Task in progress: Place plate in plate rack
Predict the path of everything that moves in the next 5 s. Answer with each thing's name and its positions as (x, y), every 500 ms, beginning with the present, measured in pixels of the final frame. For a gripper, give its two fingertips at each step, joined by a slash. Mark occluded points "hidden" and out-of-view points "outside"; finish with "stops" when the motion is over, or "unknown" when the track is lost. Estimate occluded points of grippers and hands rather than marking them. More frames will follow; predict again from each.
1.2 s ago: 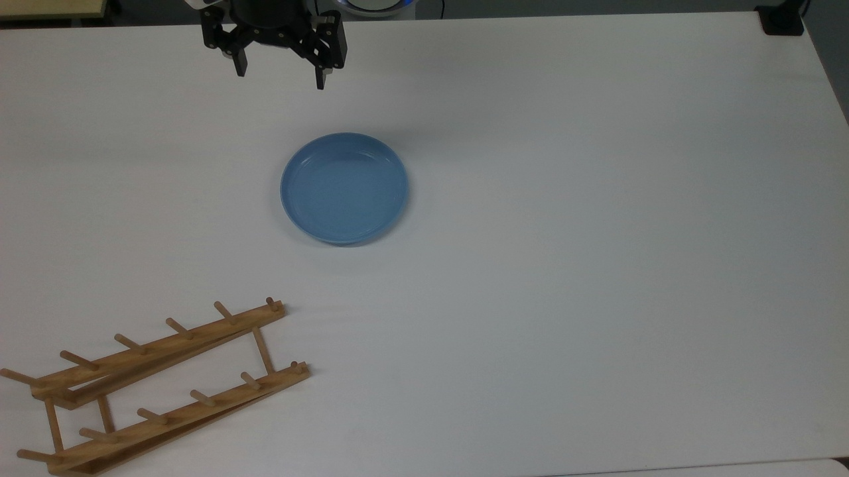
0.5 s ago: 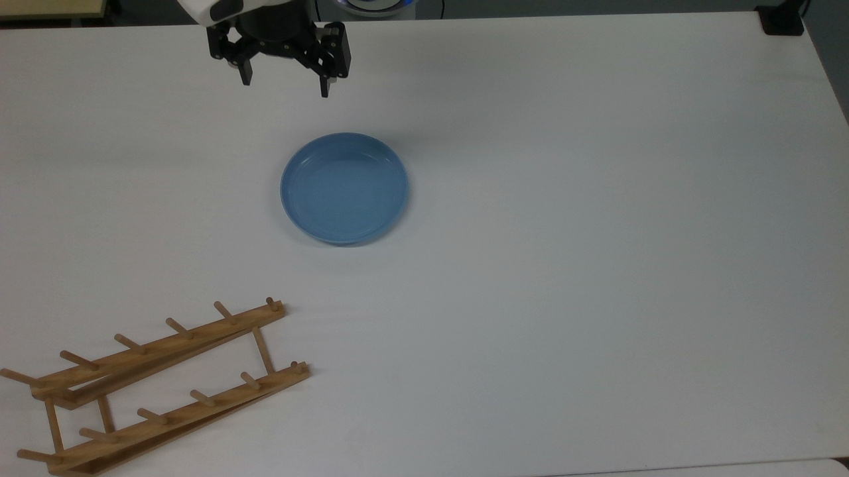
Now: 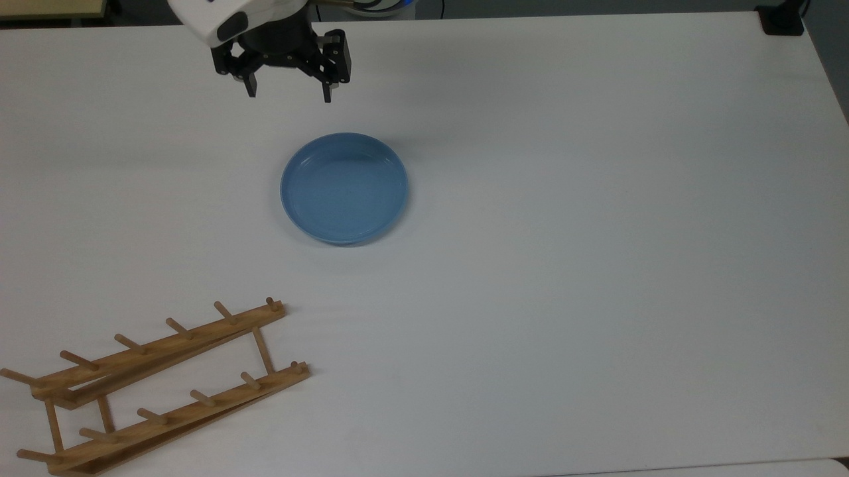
blue plate: (344, 188) (344, 188) (344, 188) (344, 188) (344, 189) (346, 191) (330, 193) (281, 228) (195, 248) (113, 257) (104, 266)
gripper: (256, 92)/(326, 97) (238, 143)/(295, 139) (245, 178)/(283, 172) (262, 201)/(295, 195) (285, 203)/(296, 200) (287, 202)/(291, 201) (266, 203)/(270, 202) (209, 230)/(213, 229) (125, 225)/(130, 225) (12, 199)/(18, 201) (19, 200)/(25, 203)

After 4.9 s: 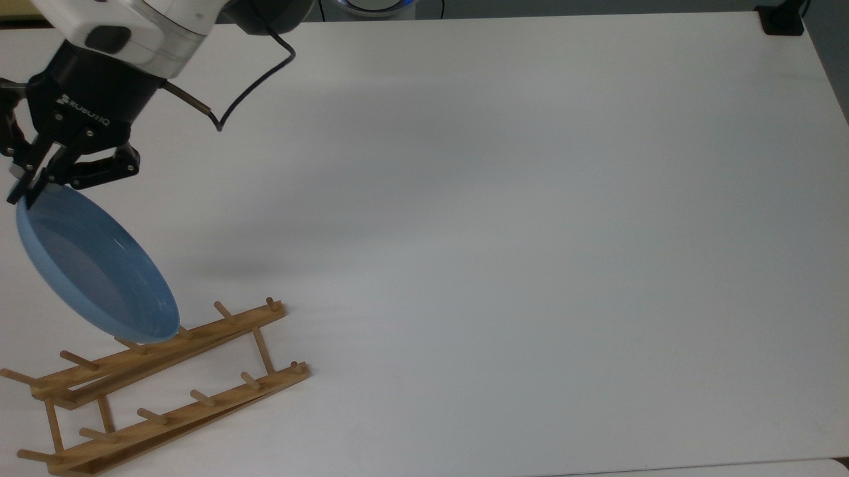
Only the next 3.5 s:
blue plate: (97, 262) (132, 282) (153, 303) (174, 322) (188, 335) stops
gripper: (13, 198)/(19, 201) (56, 224)/(61, 226) (83, 252)/(88, 253) (110, 274)/(115, 276) (132, 292)/(137, 294) (120, 289)/(166, 308) (218, 280)/(290, 323) (354, 213)/(416, 240)

